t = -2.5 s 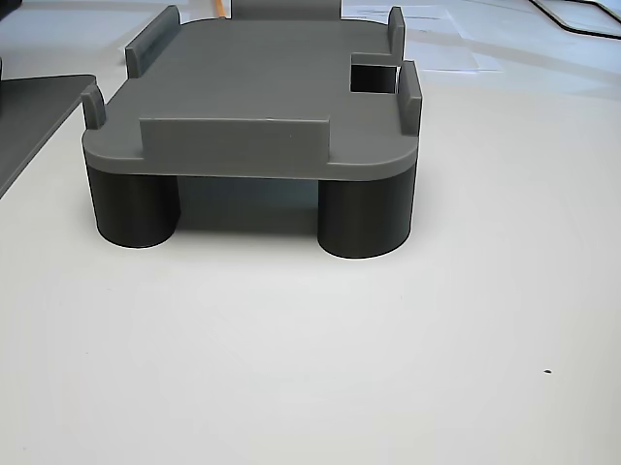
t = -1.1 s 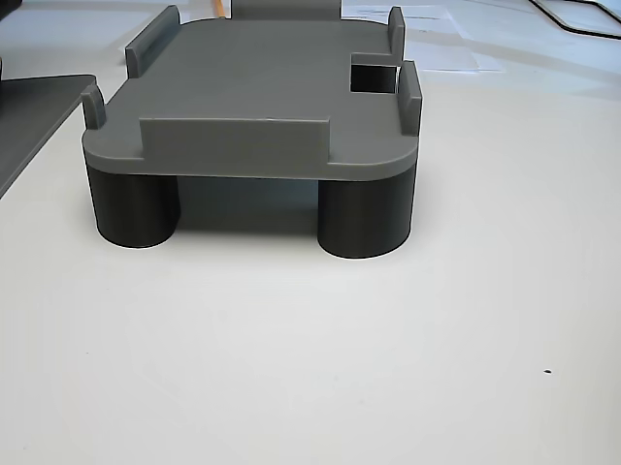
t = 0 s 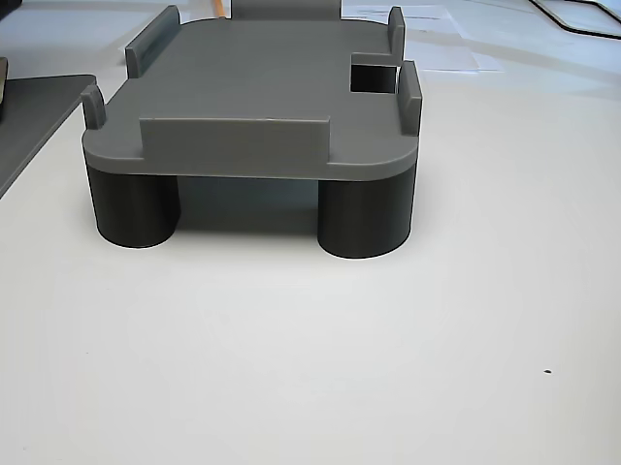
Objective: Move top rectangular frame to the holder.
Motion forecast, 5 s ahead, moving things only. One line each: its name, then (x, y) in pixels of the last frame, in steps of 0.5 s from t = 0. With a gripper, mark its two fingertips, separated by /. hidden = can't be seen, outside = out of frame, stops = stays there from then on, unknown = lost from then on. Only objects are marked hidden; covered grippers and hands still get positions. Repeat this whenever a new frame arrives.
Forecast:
rectangular frame with tan adhesive backing: hidden hidden hidden hidden hidden (284, 9) (276, 21) (270, 33) (263, 45) (261, 58) (262, 72)
black robot gripper: outside outside outside outside outside (133, 61)/(159, 53) (125, 73)/(150, 64) (118, 82)/(144, 73) (112, 91)/(137, 81) outside outside

